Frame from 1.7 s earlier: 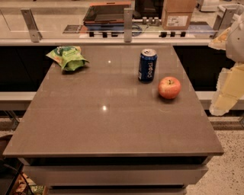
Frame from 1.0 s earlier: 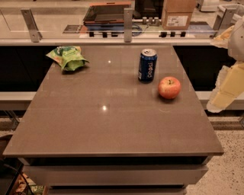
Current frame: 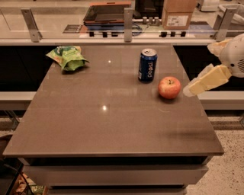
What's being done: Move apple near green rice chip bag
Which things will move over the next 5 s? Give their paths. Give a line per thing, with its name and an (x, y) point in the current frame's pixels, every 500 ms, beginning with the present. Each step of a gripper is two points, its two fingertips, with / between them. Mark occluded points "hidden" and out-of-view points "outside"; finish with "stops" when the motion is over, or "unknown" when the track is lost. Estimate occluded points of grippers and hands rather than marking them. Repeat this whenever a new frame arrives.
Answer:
robot gripper with yellow fingers: (186, 92)/(209, 47) (178, 93)/(200, 55) (171, 95)/(193, 60) (164, 97)/(186, 64) (157, 100)/(179, 68) (155, 101)/(179, 70) (155, 99)/(175, 73) (155, 96)/(170, 76) (155, 94)/(166, 78) stops

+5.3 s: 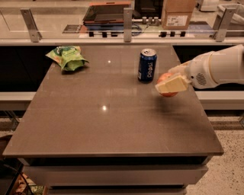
red apple: (168, 85) (173, 69) (171, 47) (162, 27) (144, 14) (130, 17) (123, 24) (119, 32) (112, 39) (106, 45) (102, 49)
robot gripper with yellow fingers: (157, 88)/(169, 71) (161, 72)/(173, 56) (159, 50)/(171, 34) (149, 30)/(161, 14) (130, 16)/(142, 2) (117, 18)/(128, 6) (111, 25)/(121, 14) (108, 33)/(117, 23) (102, 41)/(111, 31) (96, 47)/(105, 37) (92, 51)/(101, 41)

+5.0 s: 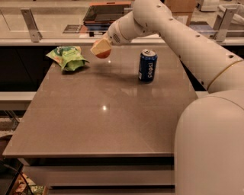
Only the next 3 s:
red apple: (102, 49) (102, 52) (102, 54) (102, 57) (102, 59) stops
robot gripper with yellow fingers: (92, 51)/(101, 41) (93, 53)/(101, 44) (93, 56)/(102, 46) (93, 58)/(102, 48) (93, 61)/(102, 51) stops

